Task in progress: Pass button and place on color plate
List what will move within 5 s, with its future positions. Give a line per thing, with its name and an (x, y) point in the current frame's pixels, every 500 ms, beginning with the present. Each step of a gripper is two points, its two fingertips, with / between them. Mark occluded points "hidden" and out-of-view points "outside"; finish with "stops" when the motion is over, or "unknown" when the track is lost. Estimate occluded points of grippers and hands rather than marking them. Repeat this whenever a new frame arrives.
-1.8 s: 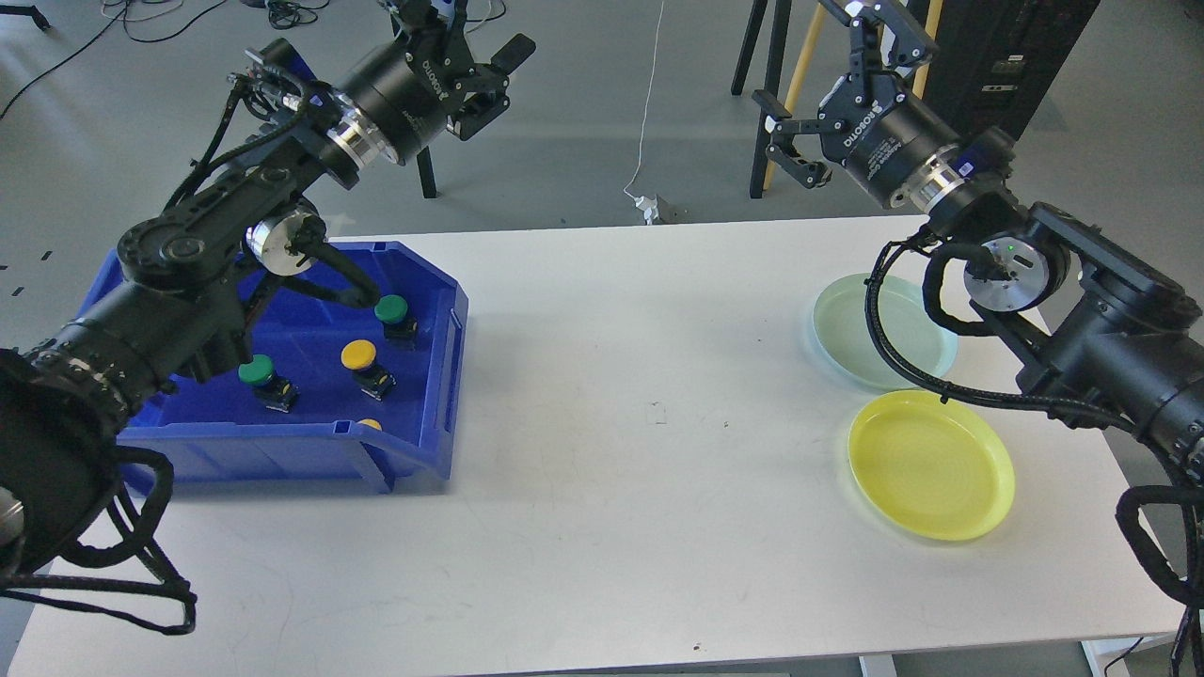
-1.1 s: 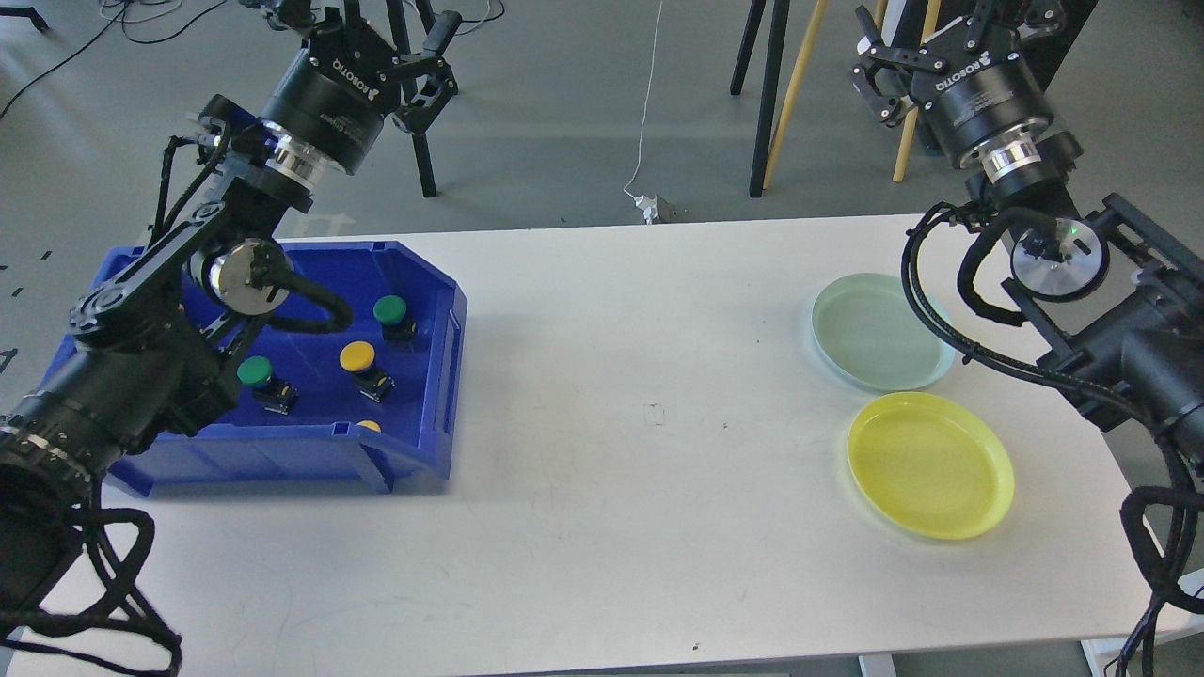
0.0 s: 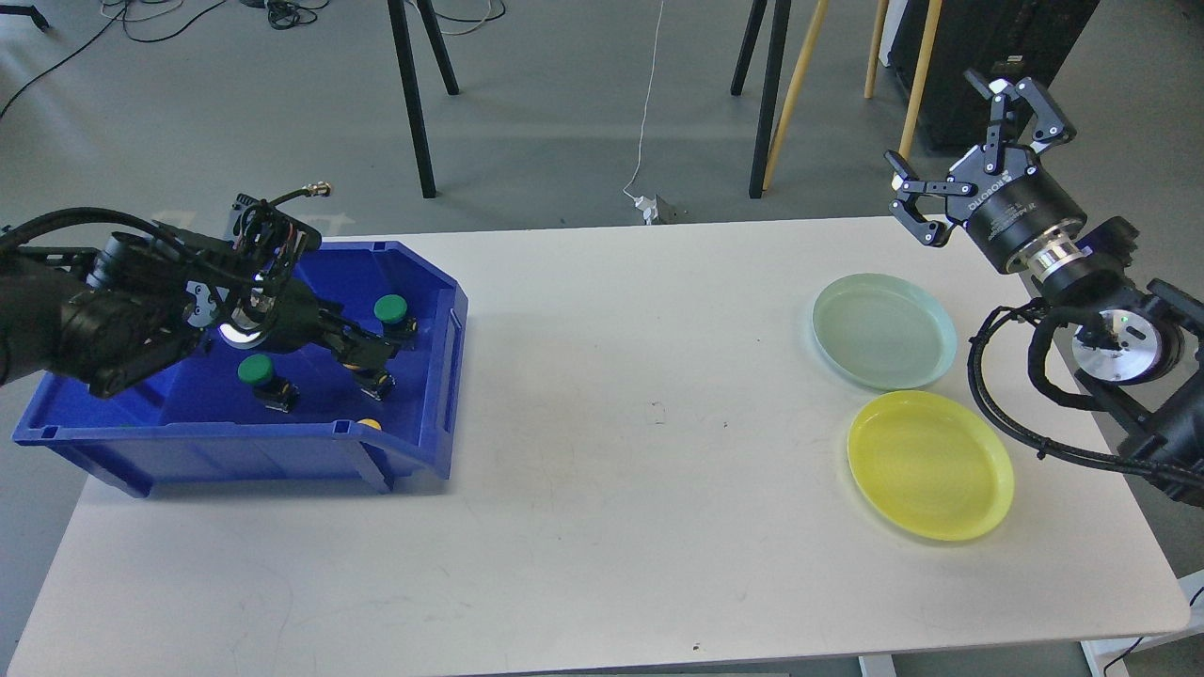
yellow push button: (367, 369) (366, 368) (365, 367) (358, 301) (602, 234) (702, 229) (717, 233) (713, 232) (710, 229) (768, 239) (945, 392)
robot's left gripper: (383, 345)/(327, 311) (373, 358)/(324, 329) (353, 357)/(349, 354) (330, 302)/(327, 300) (568, 204)/(566, 204) (698, 232)/(695, 233) (696, 233)/(693, 233) (692, 233)/(690, 234) (692, 230)/(684, 234) (683, 198)/(654, 220) (528, 186)/(496, 206)
robot's right gripper: (967, 72)/(892, 146) (966, 73)/(891, 148) (965, 92)/(892, 164) (978, 87)/(901, 158) (1030, 103)/(957, 186) (837, 209)/(799, 297) (742, 204)/(713, 294) (710, 221)/(701, 248) (707, 227)/(706, 228) (730, 230)/(729, 230) (949, 392)/(945, 395)

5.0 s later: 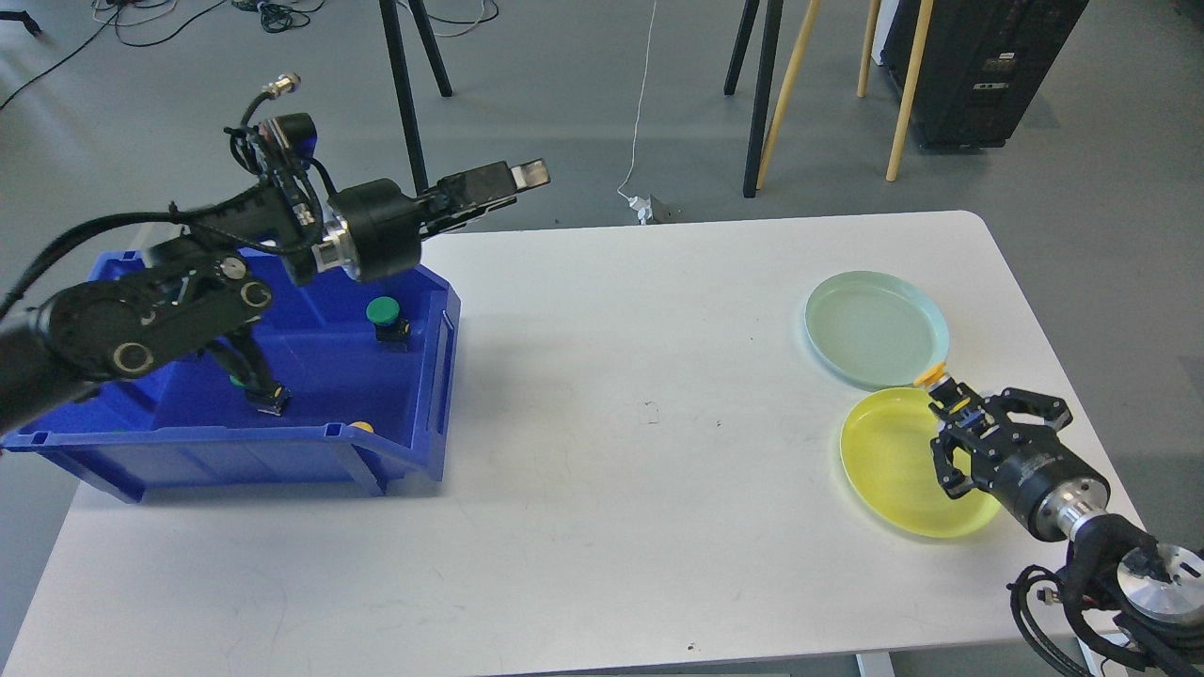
yellow push button: (950, 397) (943, 449) stops
green push button: (267, 384) (267, 384) (267, 384) (267, 384) (267, 384) (266, 387) (354, 312) (563, 235) (707, 203) (715, 202) (706, 195)
robot's left gripper: (521, 190)/(488, 209) (252, 305)/(193, 277) (272, 373)/(216, 352) (279, 376)/(222, 358) (276, 382)/(229, 367) (252, 381)/(239, 377) (272, 334)/(260, 330) (592, 202)/(585, 207) (689, 203)/(682, 213) (687, 201)/(681, 211) (676, 194)/(670, 206)
robot's right gripper: (951, 396)/(943, 401) (982, 396)/(909, 440) (1052, 219)/(963, 271) (1048, 237)/(960, 288) (1045, 249)/(958, 299) (1045, 254)/(959, 303) (1054, 259)/(967, 308) (1023, 183)/(960, 261) (829, 132)/(798, 214) (737, 160)/(720, 233) (730, 163)/(715, 222)

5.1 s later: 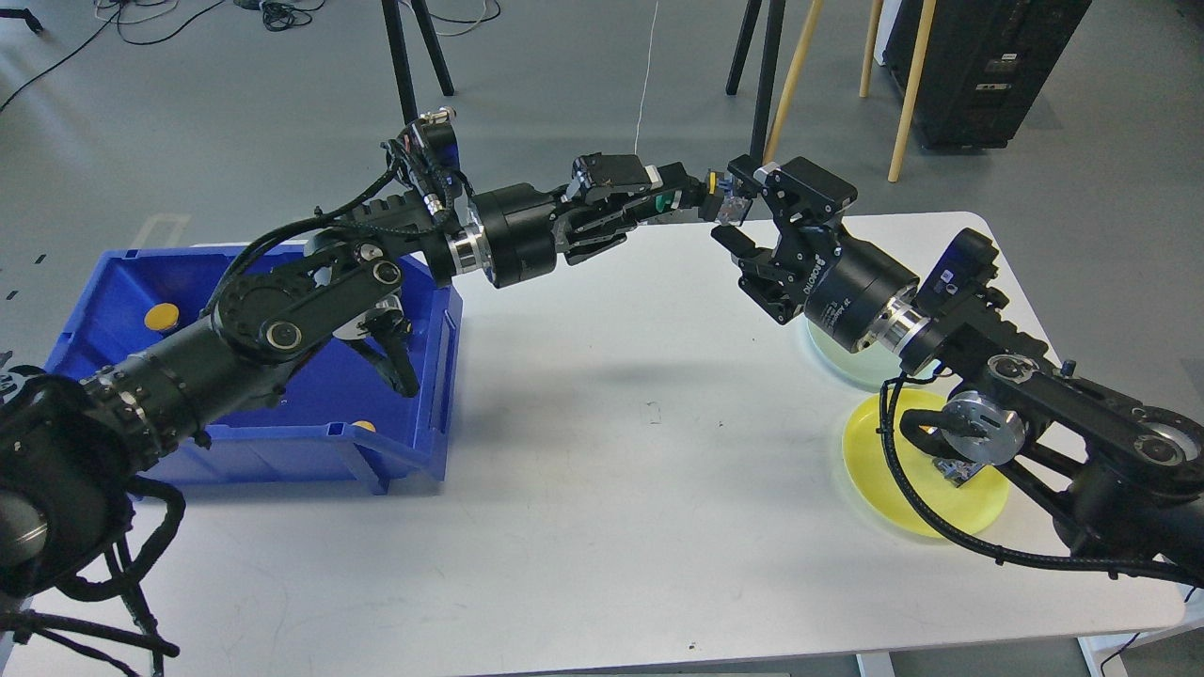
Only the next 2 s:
green push button: (704, 194) (702, 192) (753, 187) (886, 314) (899, 327)
robot's left gripper: (675, 193)/(669, 205) (675, 194)/(669, 207) (664, 156)/(647, 215) stops
robot's right gripper: (729, 165)/(714, 220) (716, 178)/(710, 197) (747, 175)/(746, 176) (921, 320)/(904, 349) (927, 278)/(889, 341)

